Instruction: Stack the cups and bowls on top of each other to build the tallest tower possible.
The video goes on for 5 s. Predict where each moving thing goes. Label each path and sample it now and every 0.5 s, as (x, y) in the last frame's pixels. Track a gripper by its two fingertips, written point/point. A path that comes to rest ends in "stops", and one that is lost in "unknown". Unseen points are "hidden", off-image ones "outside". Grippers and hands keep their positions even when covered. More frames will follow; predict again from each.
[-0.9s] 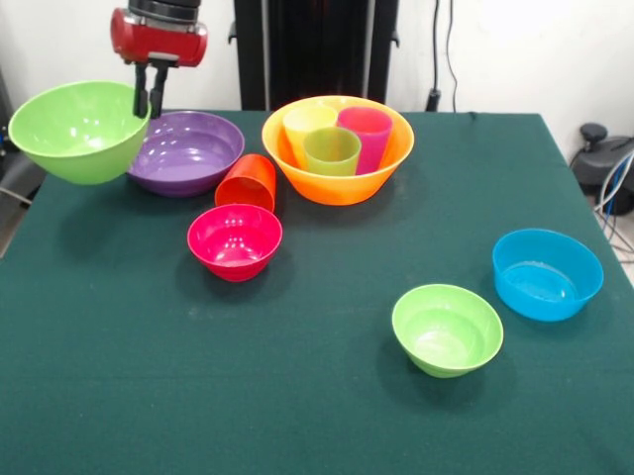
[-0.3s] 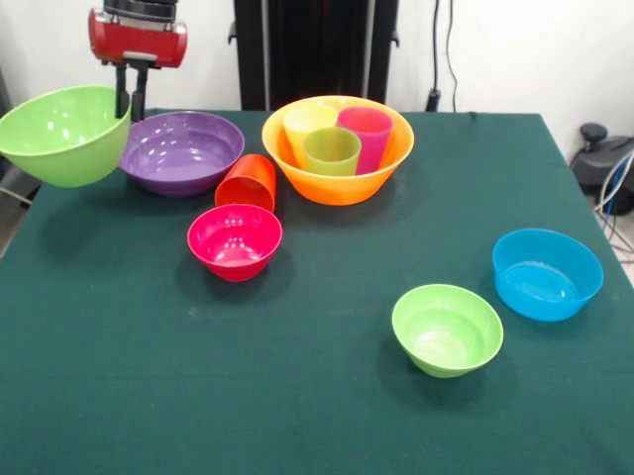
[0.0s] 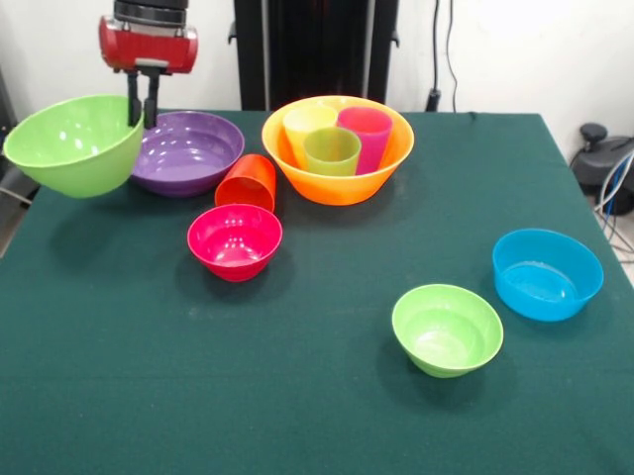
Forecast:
large green bowl: (74, 145) (108, 157) (115, 163) (115, 163) (114, 163) (105, 161) (110, 154) (132, 144) (183, 127) (235, 84) (236, 46)
red robot gripper: (134, 126)/(150, 128) (165, 138)/(181, 139) (172, 144)/(188, 144) (172, 144)/(188, 144) (171, 144)/(186, 144) (162, 141)/(178, 142) (169, 131)/(186, 132) (193, 120)/(211, 122) (246, 105)/(262, 106) (294, 64)/(309, 67) (294, 31)/(309, 35)

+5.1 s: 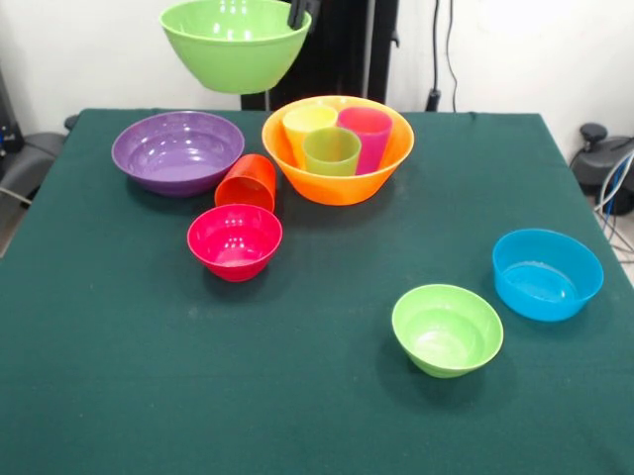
large green bowl: (236, 43) (273, 64) (259, 64) (245, 39) (260, 38) (311, 49) (343, 60) (341, 61) (339, 63) (337, 66) (330, 69)
red robot gripper: (294, 28)/(309, 32) (327, 49)/(341, 53) (314, 47)/(330, 51) (302, 20)/(318, 26) (318, 16)/(334, 23) (368, 27)/(384, 34) (399, 42)/(416, 45) (394, 47)/(410, 50) (392, 50)/(407, 53) (390, 53)/(405, 56) (386, 55)/(400, 59)

